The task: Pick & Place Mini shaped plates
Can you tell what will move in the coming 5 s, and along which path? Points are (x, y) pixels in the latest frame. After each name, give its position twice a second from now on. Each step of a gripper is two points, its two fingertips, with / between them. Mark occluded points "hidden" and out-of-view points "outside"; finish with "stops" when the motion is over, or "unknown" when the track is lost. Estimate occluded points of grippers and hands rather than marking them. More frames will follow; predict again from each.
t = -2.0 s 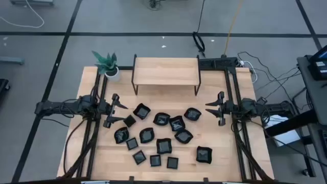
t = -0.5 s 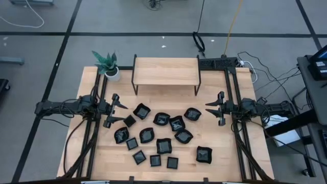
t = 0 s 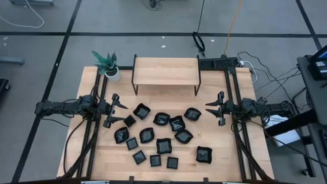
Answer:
robot's left gripper: (128, 109)/(125, 119) (128, 109)/(125, 119) (128, 109)/(125, 119) (129, 106)/(126, 116) (127, 105)/(125, 115) (126, 96)/(127, 105) (127, 95)/(128, 104) (129, 97)/(130, 106) (131, 98)/(132, 107) stops
robot's right gripper: (204, 111)/(204, 107) (204, 111)/(204, 107) (204, 111)/(204, 107) (204, 111)/(204, 107) (204, 110)/(205, 106) (204, 110)/(204, 106) (205, 109)/(205, 104) (195, 108)/(198, 102) (195, 112)/(198, 107) (197, 111)/(198, 109) (194, 111)/(194, 111)

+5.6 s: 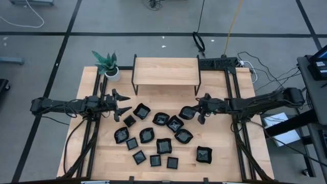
black leaf-shaped plate: (188, 113) (184, 101) (182, 90) (183, 78) (184, 67) (187, 61) (189, 63) stops
robot's left gripper: (131, 99)/(132, 107) (131, 98)/(132, 107) (129, 95)/(131, 104) (126, 93)/(128, 103) stops
robot's right gripper: (192, 108)/(192, 108) (188, 103)/(188, 103) (189, 79)/(189, 78) (185, 69)/(185, 69) (189, 56)/(189, 56) (193, 58)/(193, 58) (194, 61)/(194, 61) (193, 61)/(194, 61) (191, 60)/(193, 58) (186, 64)/(187, 61) (184, 92)/(184, 88)

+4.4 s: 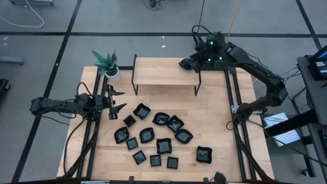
robot's right gripper: (188, 61)/(189, 58) (183, 86)/(184, 82) (185, 108)/(184, 104) (187, 118)/(185, 114) (183, 120)/(182, 116) (185, 125)/(185, 122) (188, 132)/(188, 129) (186, 133)/(186, 130) (187, 133)/(188, 130) (187, 132)/(187, 128) (187, 130)/(187, 127)

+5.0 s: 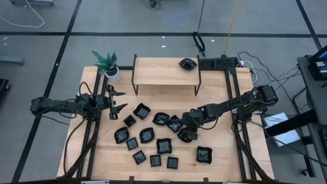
black leaf-shaped plate: (186, 135) (186, 135) (186, 135) (188, 136) (188, 136) (185, 133) (183, 128) (180, 118) (177, 109) (175, 104) (174, 92)
robot's right gripper: (187, 130)/(187, 127) (188, 131)/(188, 128) (188, 131)/(188, 129) (188, 130)/(188, 130) (188, 130)/(188, 130) (186, 129)/(186, 129) (183, 120)/(183, 120) (180, 108)/(180, 108) (180, 101)/(180, 101) (178, 97)/(178, 97) (178, 83)/(178, 83)

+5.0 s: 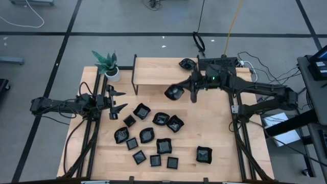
black leaf-shaped plate: (174, 92) (177, 69) (184, 59) (187, 61) (188, 64) stops
robot's right gripper: (178, 83)/(178, 83) (183, 59)/(183, 59) (188, 52)/(188, 52) (191, 55)/(191, 55) (191, 58)/(191, 58) (191, 58)/(191, 58) (192, 57)/(193, 55) (195, 54)/(196, 52) (191, 82)/(191, 79) (191, 90)/(191, 88) (196, 98)/(196, 95)

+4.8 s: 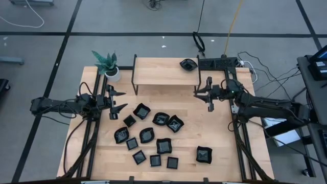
robot's left gripper: (126, 94)/(128, 104) (126, 94)/(128, 104) (128, 96)/(128, 105) (132, 105)/(130, 112) (129, 121)/(131, 127) (117, 128)/(122, 133) (115, 127)/(120, 132) (115, 127)/(121, 133) stops
robot's right gripper: (194, 95)/(194, 92) (201, 99)/(201, 97) (201, 102)/(200, 99) stops

